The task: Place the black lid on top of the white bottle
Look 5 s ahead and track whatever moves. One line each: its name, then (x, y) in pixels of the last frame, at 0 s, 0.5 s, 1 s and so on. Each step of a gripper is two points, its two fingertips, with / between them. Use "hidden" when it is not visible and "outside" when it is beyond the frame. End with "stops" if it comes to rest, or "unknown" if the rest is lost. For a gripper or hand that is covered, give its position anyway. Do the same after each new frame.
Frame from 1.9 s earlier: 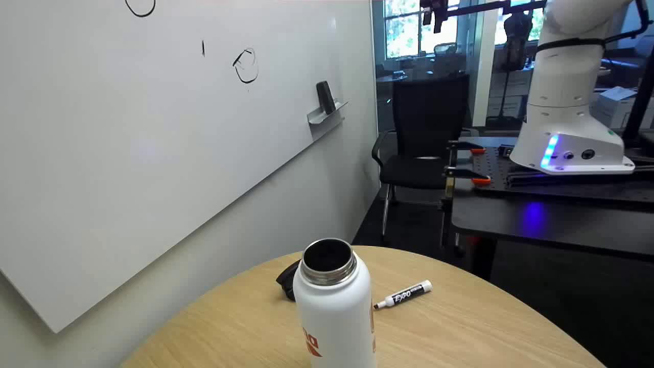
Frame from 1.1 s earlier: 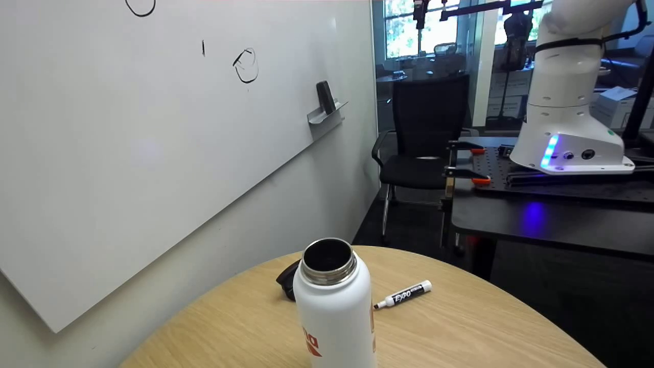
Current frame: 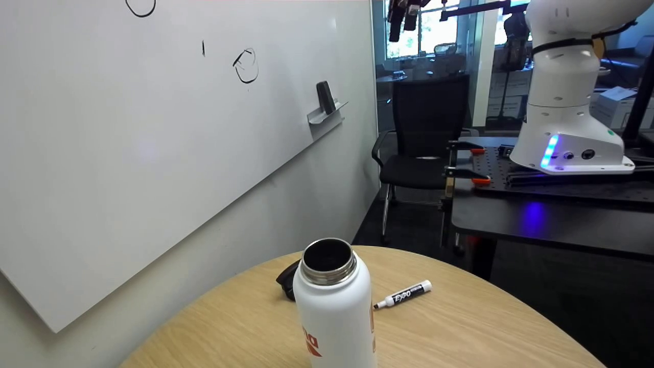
black lid: (295, 280) (295, 280) (295, 280) (295, 280) (295, 280) (295, 280) (295, 280) (295, 280) (295, 280) (290, 269) (293, 242)
gripper: (392, 42)/(407, 31) (353, 79)/(371, 80) (322, 139)/(343, 149) (302, 200)/(324, 215) (300, 198)/(322, 213) (291, 218)/(316, 234) (284, 240)/(309, 258) (284, 253)/(309, 271) (288, 265)/(303, 277) (288, 268)/(293, 272) (271, 221)/(277, 226)

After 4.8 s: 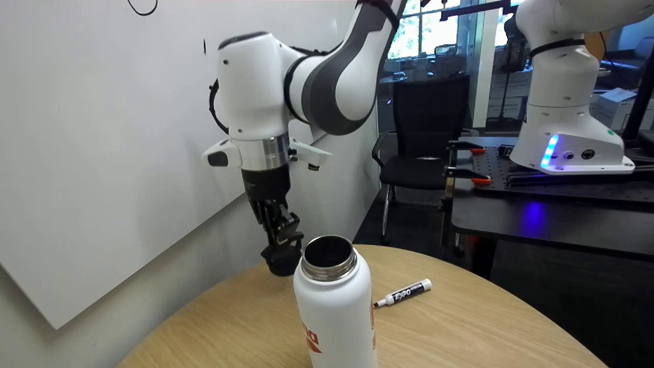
black lid: (283, 255) (308, 222) (334, 189) (338, 186) (340, 188) (336, 207) (330, 224) (325, 228) (322, 233) (328, 241) (328, 241)
gripper: (275, 245)/(281, 250) (285, 187)/(292, 191) (321, 164)/(336, 165) (334, 176)/(351, 175) (327, 169)/(345, 169) (330, 181)/(349, 179) (316, 214)/(335, 212) (308, 214)/(328, 212) (308, 216)/(326, 214) (314, 218)/(336, 215) (289, 212)/(358, 204)

